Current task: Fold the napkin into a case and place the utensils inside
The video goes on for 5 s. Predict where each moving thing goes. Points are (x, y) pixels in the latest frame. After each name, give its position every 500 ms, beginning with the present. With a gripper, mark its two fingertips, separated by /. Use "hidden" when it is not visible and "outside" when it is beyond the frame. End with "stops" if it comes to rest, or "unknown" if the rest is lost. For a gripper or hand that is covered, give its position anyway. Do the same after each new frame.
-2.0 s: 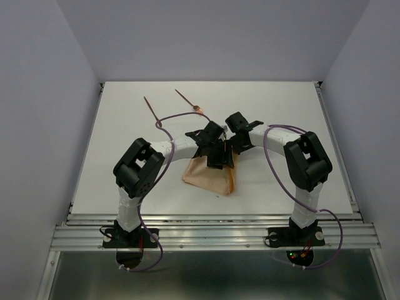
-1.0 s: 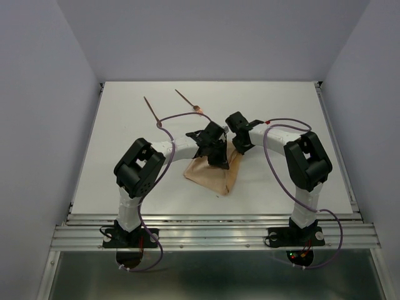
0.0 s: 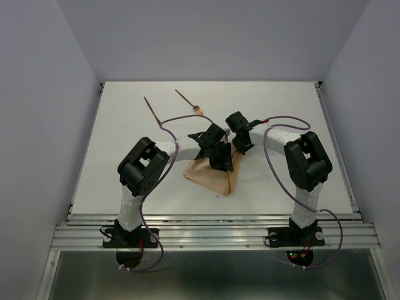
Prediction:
tan cloth napkin: (215, 167) (216, 166) (217, 165) (216, 162) (215, 160) (212, 157) (210, 155) (210, 153) stops
left gripper: (234, 171)/(226, 172) (232, 170)/(227, 171) (231, 170)/(229, 170) (230, 168)/(228, 169) (228, 166)/(226, 166) (227, 160)/(225, 161) (223, 155)/(222, 156) (220, 154)/(218, 155) stops
right gripper: (241, 153)/(242, 155) (239, 149)/(244, 155) (237, 145)/(246, 155) (241, 152)/(249, 159) (244, 153)/(250, 159) (240, 150)/(248, 157) (237, 151)/(247, 159) (235, 152)/(246, 161) (234, 150)/(245, 158) (234, 143)/(240, 148) (237, 134)/(239, 137)

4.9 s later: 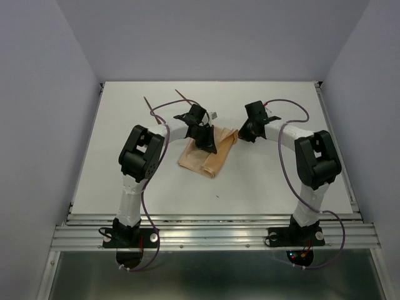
tan cloth napkin: (208, 151) (208, 151) (207, 151) (206, 152) (204, 151) (204, 150) (212, 156) (214, 164) stops
left gripper: (217, 153)/(215, 154) (217, 153)/(215, 154) (217, 153)/(216, 154) (217, 154)/(216, 154) (215, 155)/(208, 156) (199, 157)/(197, 158) (207, 167)/(205, 168) (208, 162)/(206, 163) (216, 149)/(209, 152) (220, 143)/(212, 146) (219, 142)/(215, 145)
right gripper: (238, 135)/(239, 137) (234, 131)/(236, 133) (229, 129)/(231, 131) (224, 130)/(226, 132) (222, 131)/(224, 133) (222, 131)/(224, 133) (221, 133)/(223, 135) (221, 138)/(223, 141) stops

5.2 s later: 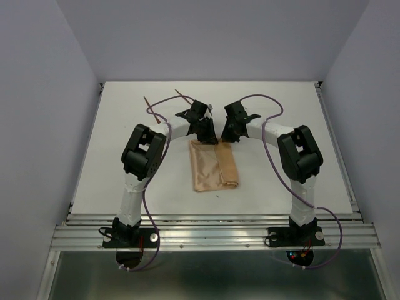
tan cloth napkin: (213, 166) (213, 166) (212, 164) (211, 163) (211, 161) (212, 159) (212, 158) stops
right gripper: (221, 139)/(223, 141) (224, 141)/(228, 145) (227, 158)/(235, 162) (226, 172)/(237, 177) (226, 169)/(236, 173) (232, 154)/(236, 157) (226, 146)/(227, 149) (222, 157)/(224, 159) (219, 166)/(221, 169) (217, 172)/(219, 174) (216, 176)/(218, 178)

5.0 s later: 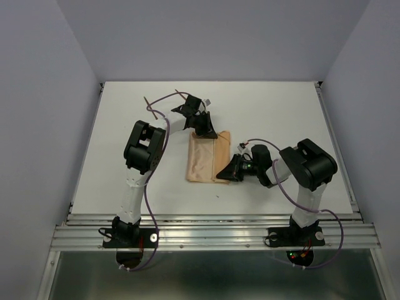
left gripper: (218, 137)/(216, 139) (218, 137)/(216, 139) (218, 137)/(216, 139) (217, 137)/(212, 139) (217, 135)/(208, 138) (218, 134)/(208, 137) (219, 133)/(211, 135) (217, 132)/(213, 134) (218, 128)/(211, 131) (222, 128)/(213, 131) (221, 132)/(215, 134)
right gripper: (216, 176)/(217, 178) (220, 175)/(222, 178) (221, 133)/(223, 135) stops

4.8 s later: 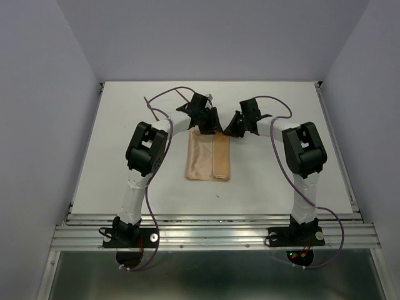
tan cloth napkin: (208, 156) (208, 156) (207, 155) (206, 154) (206, 154) (206, 158) (205, 164) stops
left gripper: (223, 131)/(214, 134) (219, 133)/(217, 134) (219, 133)/(217, 134) (220, 133)/(217, 134) (221, 132)/(216, 134) (216, 133)/(207, 135) (208, 136)/(196, 137) (207, 139)/(194, 139) (208, 140)/(199, 141) (208, 141)/(205, 142) (212, 141)/(210, 142)
right gripper: (223, 132)/(224, 134) (223, 132)/(224, 134) (224, 132)/(226, 135) (225, 133)/(227, 136) (223, 132)/(225, 134) (227, 139)/(229, 142) (232, 151)/(233, 153) (231, 152)/(233, 154) (229, 148)/(231, 151) stops

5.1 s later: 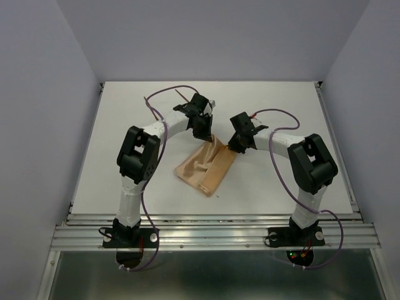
left gripper: (212, 141)/(211, 142) (215, 139)/(201, 139) (214, 143)/(204, 143) (213, 148)/(206, 148) (212, 148)/(209, 148) (213, 147)/(205, 146) (213, 146)/(207, 146) (211, 147)/(209, 147) (215, 142)/(213, 142) (218, 150)/(216, 150) (220, 156)/(218, 156)
right gripper: (227, 147)/(229, 149) (231, 152)/(233, 154) (233, 156)/(235, 159) (234, 160)/(236, 163) (233, 164)/(235, 166) stops

